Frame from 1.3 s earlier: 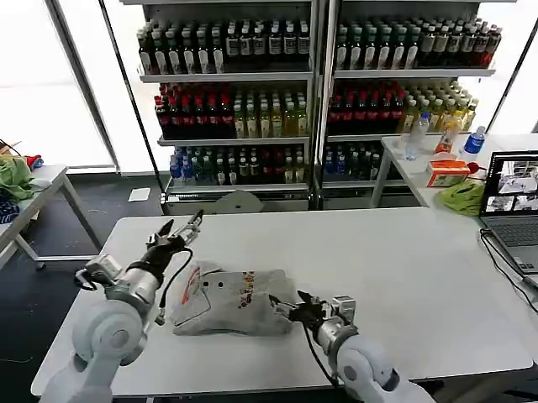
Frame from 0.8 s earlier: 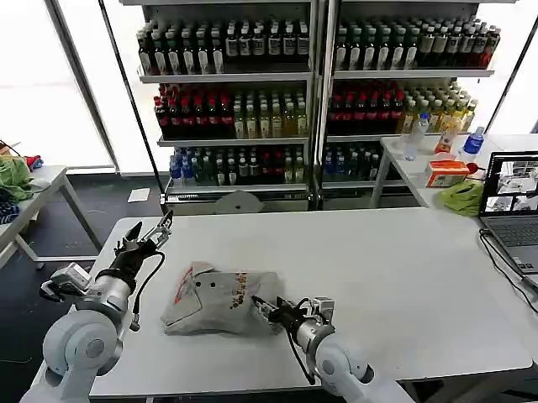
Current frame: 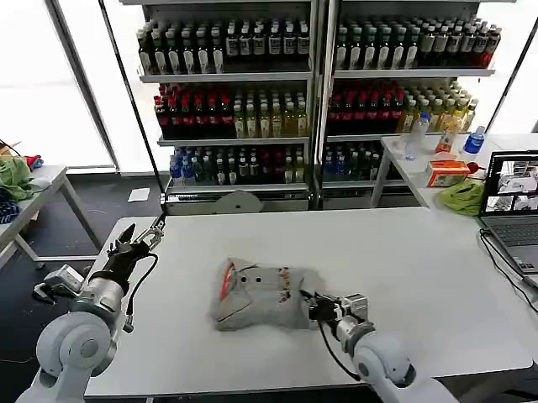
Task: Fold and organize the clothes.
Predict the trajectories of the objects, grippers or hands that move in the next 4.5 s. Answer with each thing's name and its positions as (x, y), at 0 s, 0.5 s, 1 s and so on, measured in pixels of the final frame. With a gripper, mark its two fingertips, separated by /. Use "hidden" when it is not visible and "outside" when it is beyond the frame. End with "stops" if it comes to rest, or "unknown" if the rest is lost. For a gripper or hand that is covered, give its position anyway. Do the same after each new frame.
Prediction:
folded gray polo shirt: (268, 296) (293, 293) stops
robot's left gripper: (137, 222)/(163, 212) (138, 223)/(164, 213) (138, 224)/(164, 214) (137, 230)/(163, 220) (137, 232)/(163, 222) (134, 234)/(162, 227) (130, 246)/(164, 247) (143, 255)/(177, 259) (136, 255)/(171, 259) (126, 260)/(162, 266)
robot's right gripper: (299, 290)/(299, 290) (325, 278)/(351, 270) (329, 254)/(356, 247) (289, 263)/(314, 255) (280, 277)/(304, 266) (297, 243)/(325, 235) (350, 248)/(382, 242) (369, 267)/(402, 262) (378, 278)/(411, 273) (374, 283)/(407, 277)

